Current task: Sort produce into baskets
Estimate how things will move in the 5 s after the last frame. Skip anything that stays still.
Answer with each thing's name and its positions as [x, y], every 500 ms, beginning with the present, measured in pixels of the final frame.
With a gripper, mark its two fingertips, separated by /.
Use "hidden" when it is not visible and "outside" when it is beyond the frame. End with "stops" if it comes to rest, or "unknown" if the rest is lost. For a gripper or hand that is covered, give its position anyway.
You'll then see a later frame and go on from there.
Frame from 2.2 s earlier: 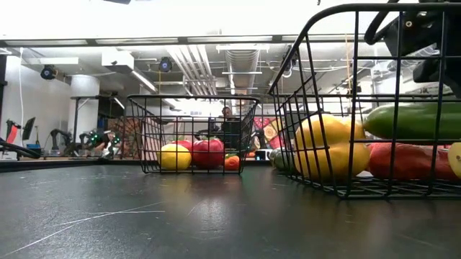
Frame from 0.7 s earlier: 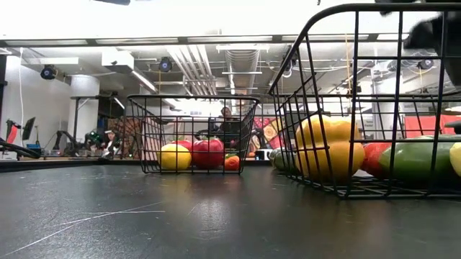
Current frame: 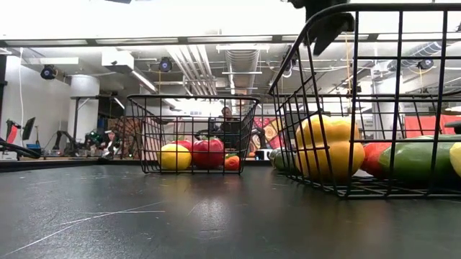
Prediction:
dark green avocado: [284, 158] [284, 158] [284, 158] [284, 158] [284, 158] [284, 158] [284, 158] [285, 157] [287, 155] [281, 124] [250, 78]
right gripper: [315, 55]/[319, 53] [296, 99]/[308, 95] [288, 135]/[303, 134] [283, 146]/[305, 146] [280, 154]/[307, 154] [276, 153]/[306, 156] [274, 152]/[304, 158] [276, 152]/[303, 157] [277, 151]/[301, 155] [273, 121]/[294, 125] [245, 73]/[262, 79]

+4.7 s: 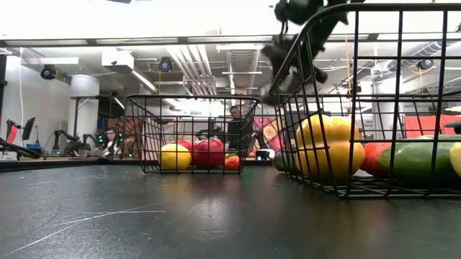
dark green avocado: [274, 94] [233, 67] [221, 81] [225, 94] [230, 98] [226, 96] [220, 102] [215, 110] [218, 115] stops
right gripper: [268, 91]/[287, 95] [230, 62]/[245, 68] [226, 77]/[236, 80] [232, 90]/[237, 91] [238, 94]/[242, 96] [233, 92]/[238, 94] [226, 98]/[233, 101] [222, 106]/[228, 109] [225, 111]/[231, 113] stops

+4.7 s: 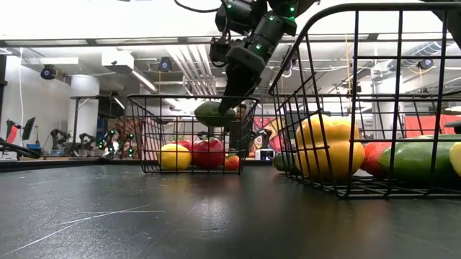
dark green avocado: [215, 114] [219, 117] [219, 124] [216, 138] [212, 153] [211, 158] stops
right gripper: [221, 112]/[228, 112] [225, 114]/[231, 115] [229, 107]/[236, 110] [236, 86]/[242, 92] [242, 66]/[248, 75] [258, 76]/[267, 84] [281, 107]/[296, 111] [299, 135]/[319, 135] [301, 143]/[322, 143] [302, 145]/[321, 145] [296, 135]/[312, 135]

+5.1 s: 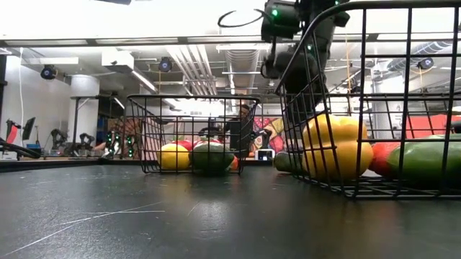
left gripper: outside outside outside [269, 63]/[277, 58] [274, 79]/[282, 74] [278, 83]/[282, 80] [246, 56]/[251, 51] outside outside outside outside
right gripper: [294, 131]/[308, 130] [299, 63]/[309, 73] [296, 21]/[303, 35] [293, 7]/[311, 11] [295, 3]/[318, 3] [294, 11]/[303, 9] [290, 14]/[302, 29] [289, 53]/[306, 64] [288, 92]/[310, 99] [296, 126]/[322, 130] [294, 135]/[323, 139]

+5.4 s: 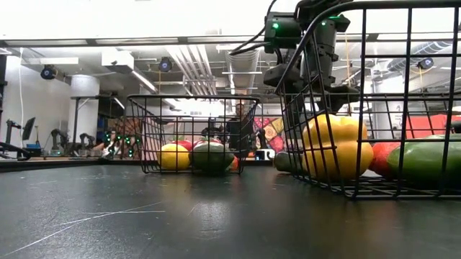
green cucumber: [430, 160] [430, 160] [430, 160] [430, 160] [430, 160] [430, 160] [432, 159] [437, 150] [431, 153] [426, 160] [426, 160]
black wire basket: [381, 106] [381, 106] [381, 106] [381, 106] [381, 106] [381, 106] [382, 105] [385, 96] [384, 101] [382, 107] [382, 107]
right gripper: [294, 141]/[322, 145] [292, 147]/[320, 151] [290, 154]/[318, 157] [290, 159]/[318, 161] [290, 160]/[318, 162] [294, 165]/[317, 166] [300, 166]/[320, 167] [305, 167]/[322, 167] [304, 160]/[322, 160] [305, 152]/[322, 152] [308, 151]/[324, 151]

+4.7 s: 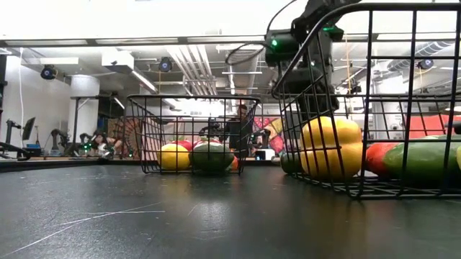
right gripper: [306, 149]/[323, 149] [309, 153]/[326, 153] [309, 154]/[326, 154] [304, 160]/[326, 161] [311, 155]/[337, 158] [313, 156]/[344, 162] [315, 156]/[349, 163] [314, 158]/[347, 165] [310, 163]/[339, 167] [307, 165]/[328, 167] [306, 165]/[321, 167]

